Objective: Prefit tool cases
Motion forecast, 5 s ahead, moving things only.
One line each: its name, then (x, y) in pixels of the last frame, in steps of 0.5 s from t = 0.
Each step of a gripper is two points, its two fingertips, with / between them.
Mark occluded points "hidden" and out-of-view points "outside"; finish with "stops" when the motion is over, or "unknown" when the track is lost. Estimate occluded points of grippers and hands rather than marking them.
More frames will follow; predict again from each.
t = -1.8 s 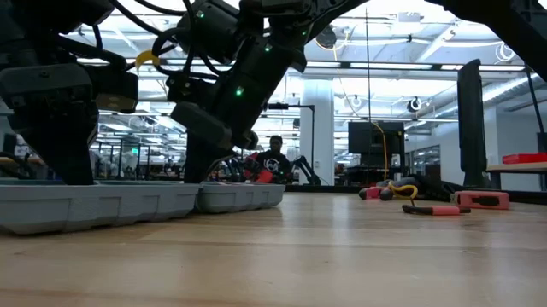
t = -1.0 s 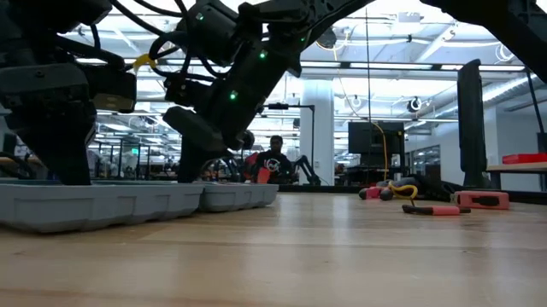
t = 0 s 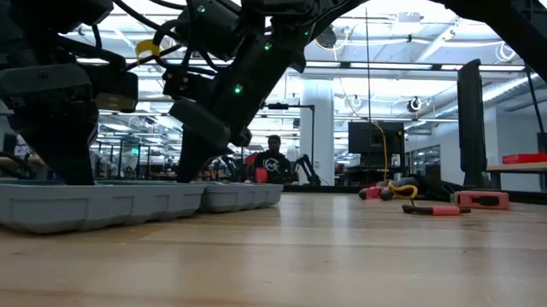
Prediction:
robot's left gripper: (82, 205)/(82, 205) (85, 204)/(85, 204) (84, 205)/(84, 205) (79, 206)/(79, 206) (80, 206)/(80, 206) (82, 205)/(82, 205) (80, 206)/(80, 206) (81, 206)/(81, 206) (82, 205)/(82, 205) (82, 205)/(82, 205) (91, 166)/(91, 166)
robot's right gripper: (178, 181)/(178, 181) (184, 190)/(184, 190) (192, 187)/(192, 187) (197, 154)/(197, 154) (188, 182)/(188, 182) (199, 172)/(199, 172) (203, 169)/(203, 169) (205, 165)/(205, 165) (206, 183)/(206, 183) (201, 181)/(201, 181) (232, 127)/(232, 127)

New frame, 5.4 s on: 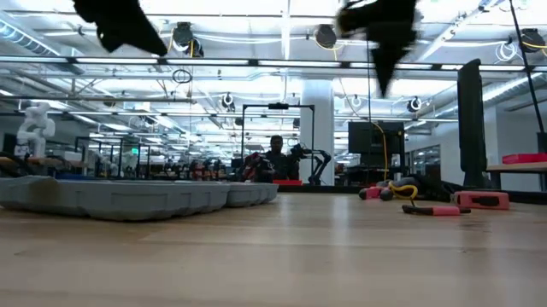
red and black utility knife: (436, 210) (436, 210) (436, 210) (436, 210) (436, 210) (421, 203) (391, 151) (400, 133) (404, 130) stops
robot's left gripper: (162, 52)/(162, 50) (220, 37)/(221, 33) (272, 71)/(274, 69) (272, 69)/(274, 67) (271, 69)/(274, 67) (269, 72)/(272, 71) (175, 129)/(163, 129) (195, 154)/(186, 151) (234, 176)/(230, 176) (230, 184)/(229, 183) (274, 140)/(279, 138)
robot's right gripper: (379, 97)/(379, 97) (370, 135)/(372, 143) (424, 178)/(426, 182) (417, 191)/(418, 193) (403, 202)/(405, 204) (394, 199)/(394, 199) (362, 143)/(362, 143) (366, 119)/(366, 119) (378, 119)/(378, 119) stops

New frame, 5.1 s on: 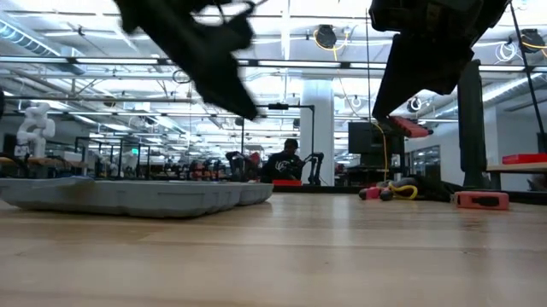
gray plastic tool case: (135, 199) (135, 199) (181, 198) (218, 198) (218, 198) (218, 198) (218, 198) (214, 198) (210, 199) stops
red and black utility knife: (406, 126) (396, 123) (384, 119) (362, 119) (297, 132) (243, 146) (229, 177) hidden hidden hidden hidden
robot's left gripper: (255, 117)/(257, 114) (71, 142)/(62, 141) (63, 188)/(57, 185) (125, 178)/(123, 171) (136, 166)/(135, 165) (148, 99)/(149, 105) (147, 96)/(147, 102) (147, 96)/(147, 103) (145, 97)/(144, 104) stops
robot's right gripper: (374, 113)/(374, 113) (363, 108)/(363, 108) (361, 106)/(361, 106) (326, 100)/(326, 100) (236, 136)/(236, 136) (209, 131)/(209, 131) (201, 166)/(201, 166) (214, 175)/(214, 175) (200, 186)/(205, 188) (205, 169)/(216, 174) (239, 170)/(240, 170)

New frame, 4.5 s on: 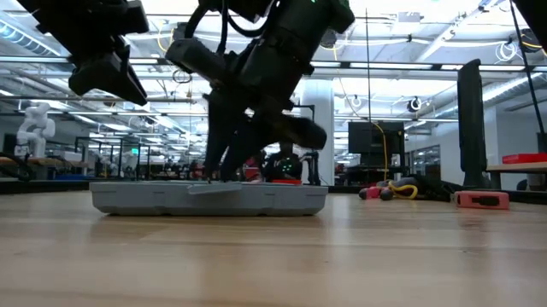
pink and black pliers: (376, 193) (376, 193) (376, 193) (376, 193) (376, 193) (376, 193) (376, 193) (376, 193) (376, 193) (376, 193) (365, 191)
robot's left gripper: (143, 97)/(143, 103) (142, 96)/(141, 102) (140, 97)/(140, 103) (143, 125)/(139, 129) (170, 150)/(165, 153) (167, 162)/(162, 166) (166, 162)/(162, 166) (206, 64)/(204, 66) (202, 45)/(202, 46) (203, 55)/(204, 56) (200, 66)/(200, 67)
robot's right gripper: (205, 169)/(216, 174) (239, 170)/(240, 170) (235, 185)/(235, 185) (241, 146)/(241, 146) (235, 187)/(235, 187) (226, 161)/(226, 161) (212, 160)/(212, 160) (321, 92)/(321, 92) (383, 108)/(385, 107) (379, 170)/(390, 169) (388, 211)/(397, 209)

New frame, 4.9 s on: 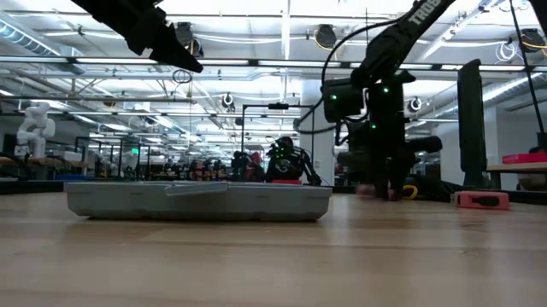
gray plastic tool case: (198, 201) (198, 201) (198, 201) (194, 201) (174, 202) (158, 203) stops
pink and black pliers: (374, 192) (326, 186) (277, 181) (237, 177) (232, 179) (229, 180) (229, 180) (227, 181) (227, 182) (209, 185) (211, 185)
robot's left gripper: (200, 66)/(200, 67) (199, 66)/(200, 68) (191, 36)/(192, 35) (178, 11)/(178, 6) (181, 16)/(181, 11) (181, 16)/(181, 11) (177, 28)/(176, 24) stops
robot's right gripper: (385, 203)/(396, 200) (381, 197)/(383, 196) (325, 154)/(326, 154) (268, 184)/(267, 183) (265, 181)/(265, 180) (243, 166)/(249, 167) (262, 152)/(262, 152) (261, 162)/(261, 162) (249, 158)/(249, 158) (247, 180)/(247, 180) (203, 185)/(203, 185)

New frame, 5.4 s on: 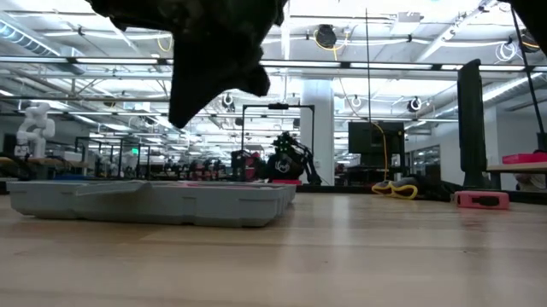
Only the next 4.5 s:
red tape measure: (481, 200) (481, 200) (481, 200) (481, 200) (481, 200) (443, 200) (384, 200) (381, 199) (384, 199) (386, 198)
robot's left gripper: (174, 25)/(173, 20) (174, 25)/(173, 20) (179, 33)/(178, 29) (203, 35)/(205, 32) (282, 72)/(285, 69) (290, 72)/(294, 69) (292, 77)/(295, 73) (317, 117)/(323, 117) (333, 140)/(338, 139) (331, 161)/(336, 162)
robot's right gripper: (176, 124)/(176, 124) (181, 164)/(181, 164) (393, 99)/(393, 99) (466, 156)/(470, 155) (522, 165)/(528, 160) (482, 209)/(487, 207) (391, 161)/(395, 162) (351, 173)/(355, 177) (416, 206)/(420, 206) (418, 183)/(419, 183)

